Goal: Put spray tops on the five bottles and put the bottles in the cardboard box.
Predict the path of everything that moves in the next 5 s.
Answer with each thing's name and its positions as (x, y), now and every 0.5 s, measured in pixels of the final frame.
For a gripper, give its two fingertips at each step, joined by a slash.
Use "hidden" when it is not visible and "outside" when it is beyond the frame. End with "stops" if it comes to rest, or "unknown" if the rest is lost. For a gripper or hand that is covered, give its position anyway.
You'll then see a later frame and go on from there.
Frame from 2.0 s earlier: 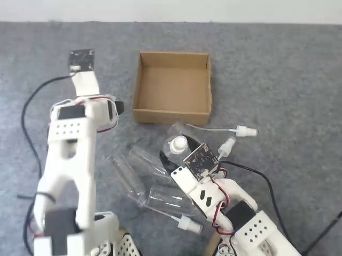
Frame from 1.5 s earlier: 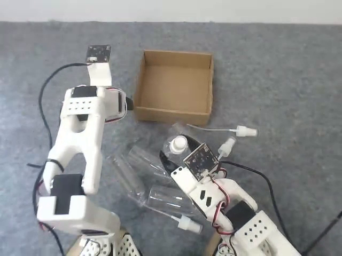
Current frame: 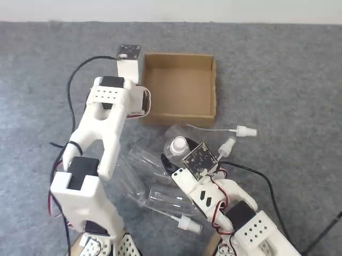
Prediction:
clear bottle with white spray top: (177, 149) (179, 147) (181, 146) (182, 142) (187, 130) (182, 113) (164, 88) (145, 63) (146, 65) (149, 62) (152, 59)
left gripper: (131, 105)/(144, 106) (131, 102)/(146, 103) (119, 100)/(137, 100) (95, 107)/(114, 105) (81, 125)/(98, 121) (73, 136)/(89, 133) (75, 140)/(90, 136) (76, 143)/(91, 140) stops
right gripper: (162, 154)/(183, 137) (164, 152)/(186, 136) (166, 150)/(188, 135) (166, 144)/(189, 129) (168, 129)/(191, 113) (163, 113)/(186, 97) (150, 93)/(172, 79) (137, 74)/(158, 62) (139, 76)/(160, 65) (142, 74)/(162, 64) (144, 72)/(165, 63)

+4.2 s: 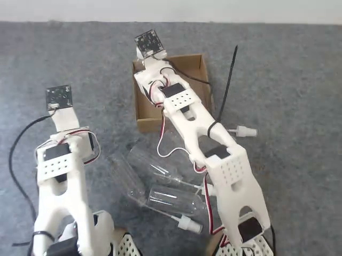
clear bottle with white spray top: (147, 65) (150, 61) (154, 59) stops
right gripper: (141, 76)/(161, 66) (143, 72)/(164, 63) (144, 73)/(166, 64) (146, 76)/(169, 67) (147, 75)/(171, 67) (150, 77)/(174, 69) (161, 83)/(185, 75) (179, 95)/(204, 87) (185, 122)/(209, 113) (173, 145)/(194, 131) (171, 150)/(190, 135)

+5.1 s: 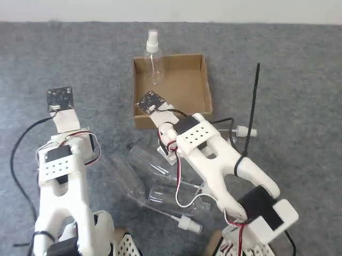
clear plastic bottle: hidden hidden hidden (233, 138) (239, 141) (249, 148) (256, 152) (257, 157) (256, 165) stops
right gripper: (172, 150)/(190, 135) (173, 149)/(189, 137) (178, 144)/(195, 132) (211, 134)/(231, 134) (234, 132)/(251, 141) (250, 136)/(262, 151) (262, 139)/(269, 158) (262, 142)/(269, 164) (261, 142)/(271, 167) (257, 139)/(277, 158) (250, 146)/(276, 149)

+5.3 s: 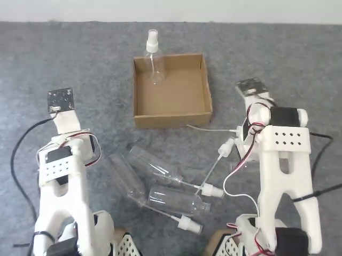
clear plastic bottle: (256, 165) hidden hidden hidden hidden hidden hidden hidden hidden hidden (264, 172)
right gripper: (245, 152)/(271, 143) (246, 161)/(265, 146) (248, 170)/(258, 149) (249, 176)/(254, 151) (248, 175)/(258, 153) (246, 173)/(262, 155) (239, 167)/(258, 149) (240, 169)/(256, 149) (242, 174)/(253, 152) (242, 173)/(254, 152) (240, 172)/(257, 152)

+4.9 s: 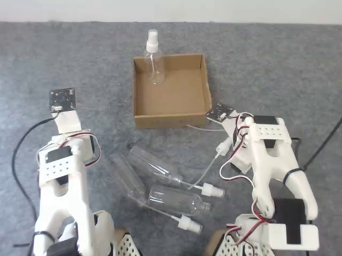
clear plastic bottle: (263, 172) (264, 172) (264, 172) (264, 172) (265, 175) (270, 178) hidden hidden hidden hidden (296, 147)
left gripper: (77, 146)/(92, 143) (77, 146)/(92, 143) (77, 146)/(92, 143) (77, 146)/(92, 143) (77, 146)/(92, 143) (77, 146)/(92, 143) (76, 139)/(92, 136) (75, 132)/(91, 128) (93, 121)/(111, 120) (129, 114)/(147, 119) (177, 127)/(194, 137)
right gripper: (239, 172)/(258, 153) (243, 172)/(256, 152) (244, 174)/(255, 154) (244, 174)/(255, 156) (243, 174)/(256, 159) (248, 173)/(262, 158) (251, 166)/(268, 154) (253, 159)/(273, 150) (262, 156)/(285, 150) (268, 142)/(300, 141) (276, 135)/(307, 135)

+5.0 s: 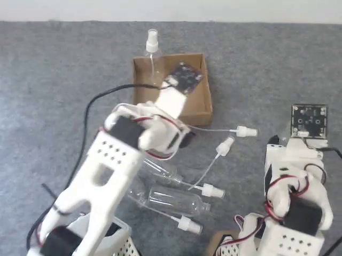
clear plastic bottle: (296, 147) (296, 145) (296, 144) (296, 143) (296, 143) (296, 143) (295, 143) (289, 141) (261, 136) (239, 135) (203, 137)
white spray top with tube: (214, 159) (214, 159) (214, 159) (214, 150) (214, 138) (213, 126) (197, 101) (177, 82) (154, 93) (138, 113) (118, 108)
left gripper: (177, 127)/(194, 137) (206, 135)/(222, 145) (216, 142)/(232, 152) (218, 134)/(232, 143) (218, 122)/(231, 130) (219, 110)/(229, 117) (206, 79)/(219, 85) (183, 55)/(200, 60) (154, 60)/(178, 69) (133, 87)/(158, 94) (102, 89)/(127, 88)
right gripper: (276, 135)/(307, 135) (277, 135)/(308, 137) (278, 135)/(309, 137) (278, 135)/(309, 138) (278, 135)/(309, 138) (278, 135)/(309, 138) (278, 135)/(309, 137) (271, 133)/(302, 135) (244, 129)/(275, 124) (222, 130)/(251, 123) (187, 135)/(212, 121)

